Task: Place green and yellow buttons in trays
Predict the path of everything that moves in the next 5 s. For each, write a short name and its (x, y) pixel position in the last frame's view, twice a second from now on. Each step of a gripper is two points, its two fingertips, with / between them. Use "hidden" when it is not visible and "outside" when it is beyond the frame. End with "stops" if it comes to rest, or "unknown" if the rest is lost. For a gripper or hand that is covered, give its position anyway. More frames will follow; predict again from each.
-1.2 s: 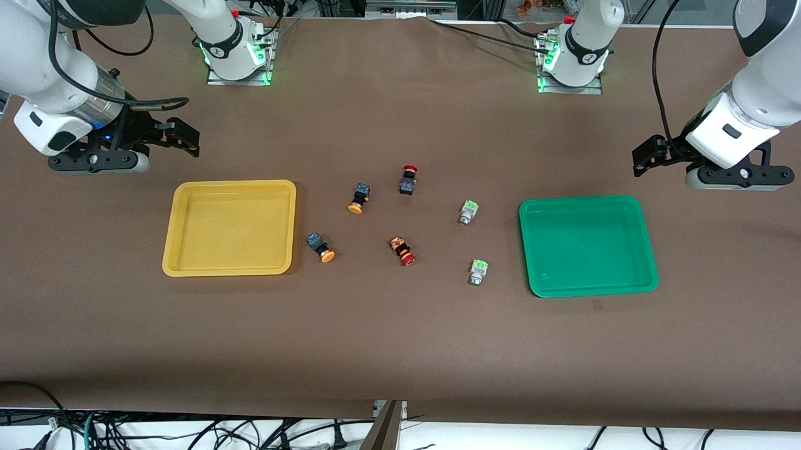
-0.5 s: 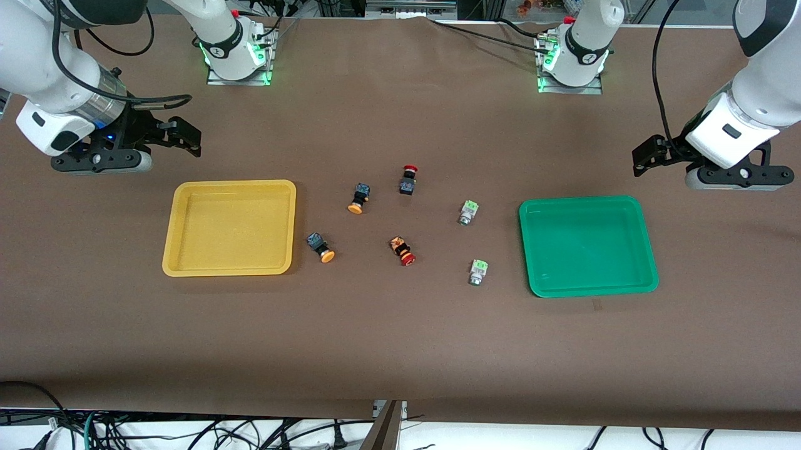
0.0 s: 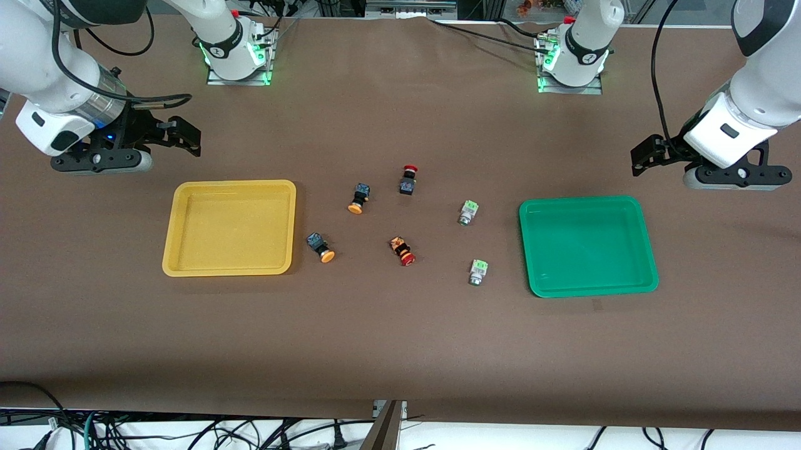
robot's left gripper: (635, 171)/(683, 172) (633, 171)/(681, 172) (620, 173)/(668, 176) (620, 174)/(668, 177) (619, 174)/(667, 177) (619, 174)/(667, 177) (569, 189)/(613, 196) (493, 260)/(529, 270) (461, 267)/(492, 278) (469, 269)/(485, 275) (502, 269)/(517, 273)
robot's right gripper: (150, 155)/(196, 153) (150, 155)/(196, 152) (150, 155)/(197, 152) (151, 155)/(197, 153) (151, 155)/(197, 153) (151, 156)/(197, 153) (200, 174)/(243, 167) (293, 235)/(326, 223) (305, 248)/(334, 235) (312, 247)/(325, 241) (258, 238)/(273, 232)

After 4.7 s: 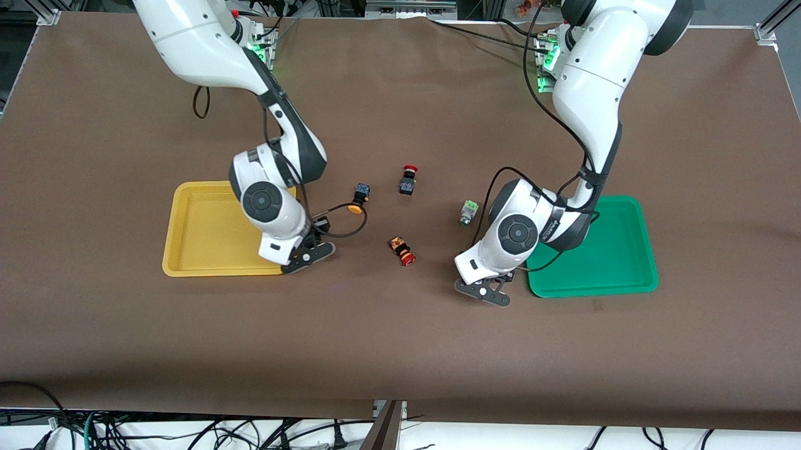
yellow button with black body: (359, 199) (359, 199) (359, 199) (359, 199) (359, 199) hidden hidden hidden (257, 225) stops
green and white button: (468, 212) (468, 212) (468, 212) (468, 212) hidden hidden hidden hidden hidden (601, 251) (601, 251)
robot's left gripper: (470, 271)/(484, 276) (536, 260)/(552, 264) (571, 251)/(585, 256) (532, 238)/(560, 249) (459, 210)/(490, 221) (450, 204)/(477, 216) (466, 208)/(479, 214) (563, 229)/(578, 236) (592, 243)/(610, 253) (607, 248)/(644, 267) (637, 207)/(688, 220)
robot's right gripper: (304, 244)/(317, 238) (230, 237)/(245, 231) (206, 229)/(228, 220) (247, 217)/(281, 213) (328, 195)/(359, 202) (344, 198)/(368, 205) (328, 208)/(339, 210) (259, 222)/(270, 221) (249, 229)/(264, 228) (218, 232)/(254, 227) (183, 189)/(223, 182)

